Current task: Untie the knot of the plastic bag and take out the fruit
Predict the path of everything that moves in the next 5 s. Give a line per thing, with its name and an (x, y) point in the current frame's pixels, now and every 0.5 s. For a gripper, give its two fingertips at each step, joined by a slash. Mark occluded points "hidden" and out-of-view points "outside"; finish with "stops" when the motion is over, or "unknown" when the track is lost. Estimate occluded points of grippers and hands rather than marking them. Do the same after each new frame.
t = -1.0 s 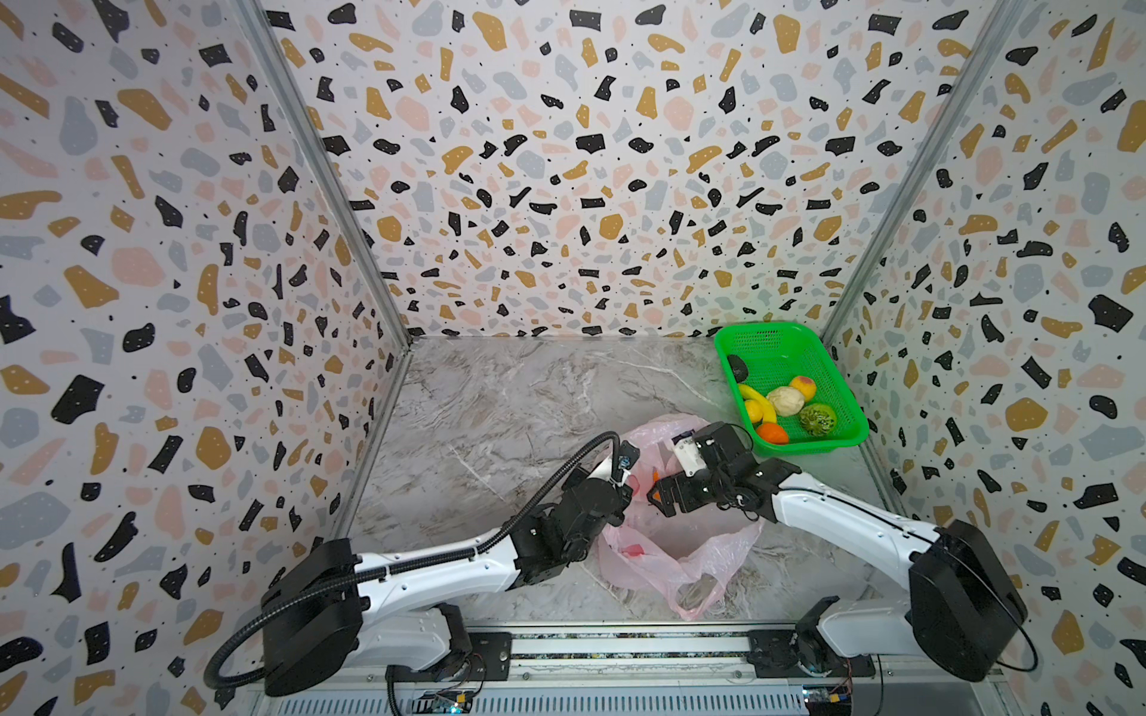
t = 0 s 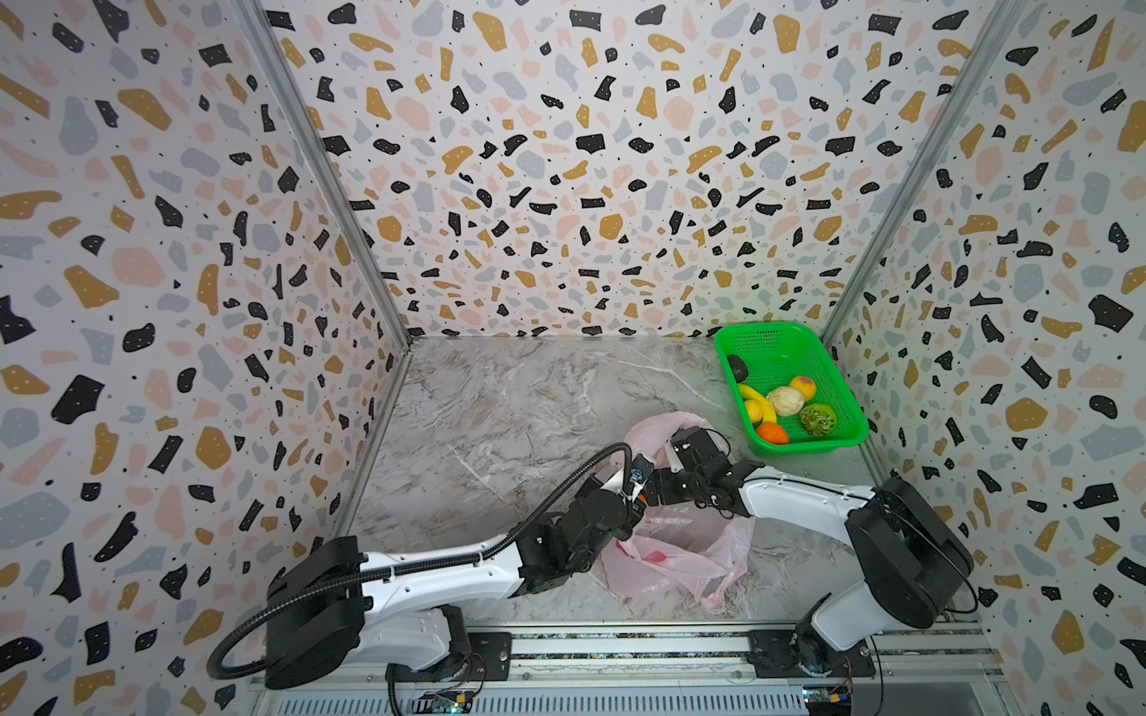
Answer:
pink plastic bag: (673, 514) (670, 508) (670, 507) (673, 511) (679, 515) (682, 508) (678, 493) (670, 482) (661, 477) (662, 484) (670, 483)
orange fruit: (645, 496) hidden hidden (650, 484) (651, 495) (657, 480) (659, 461) (650, 478) (645, 485) (653, 478) (652, 452)
left gripper: (636, 499)/(643, 507) (631, 500)/(638, 507) (627, 503)/(634, 510) (623, 494)/(630, 501) (623, 481)/(630, 488) (625, 474)/(632, 481) (619, 462)/(626, 469) (604, 449)/(612, 454) (597, 448)/(604, 453) (599, 452)/(606, 458) (608, 453)/(615, 458)
right gripper: (641, 483)/(648, 505) (637, 479)/(644, 501) (634, 478)/(641, 499) (645, 476)/(651, 501) (652, 489)/(655, 511) (655, 476)/(660, 497) (654, 455)/(660, 477) (648, 471)/(650, 492) (643, 478)/(645, 500) (654, 471)/(653, 494) (658, 444)/(648, 468)

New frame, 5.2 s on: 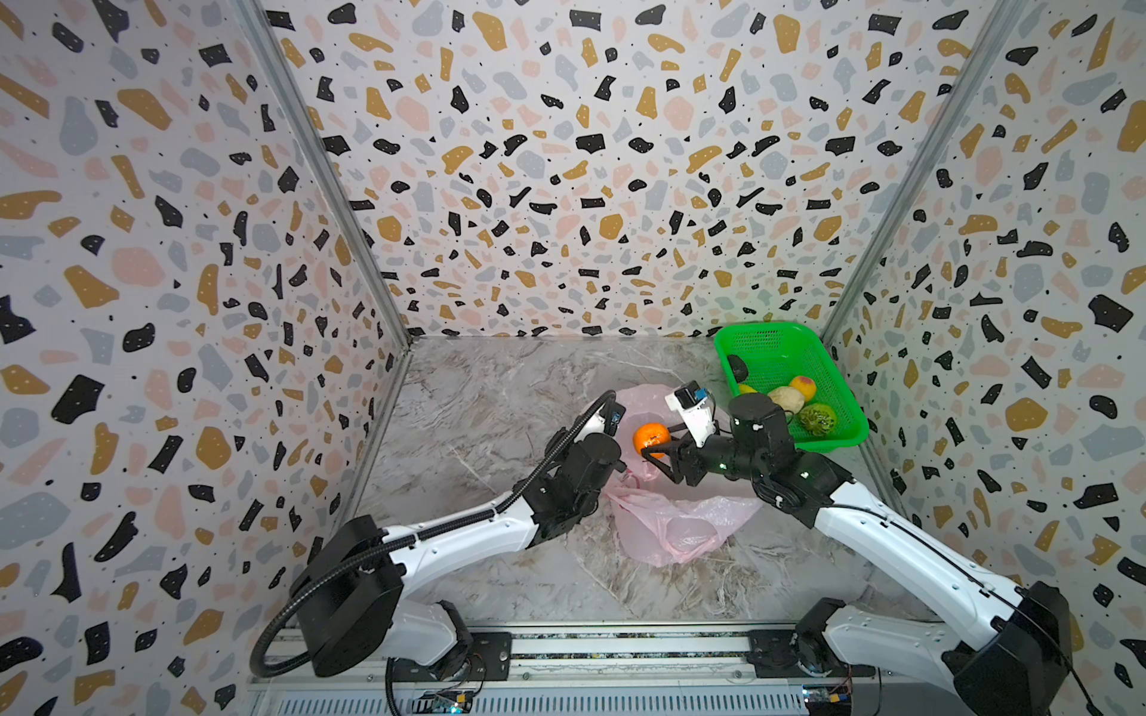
pink plastic bag: (673, 482) (669, 485) (664, 488) (661, 490) (654, 486) (647, 478) (628, 451) (598, 434) (555, 427) (545, 426) (543, 426)
orange fruit: (652, 439) (693, 410) (734, 381) (770, 354) hidden hidden hidden (788, 358) stops
left gripper: (612, 453)/(620, 458) (614, 449)/(621, 454) (616, 445)/(623, 451) (618, 442)/(625, 447) (613, 434)/(621, 440) (607, 421)/(614, 426) (578, 397)/(587, 402) (515, 399)/(567, 406) (488, 410)/(557, 415) (434, 423)/(499, 415) (424, 444)/(488, 434)
right gripper: (659, 431)/(645, 455) (697, 403)/(685, 425) (736, 374)/(725, 395) (770, 347)/(761, 367) (755, 352)/(747, 371) (751, 358)/(743, 378) (741, 385)/(739, 407) (738, 408)/(740, 432) (740, 409)/(741, 434) (744, 415)/(746, 440) (746, 429)/(746, 452)

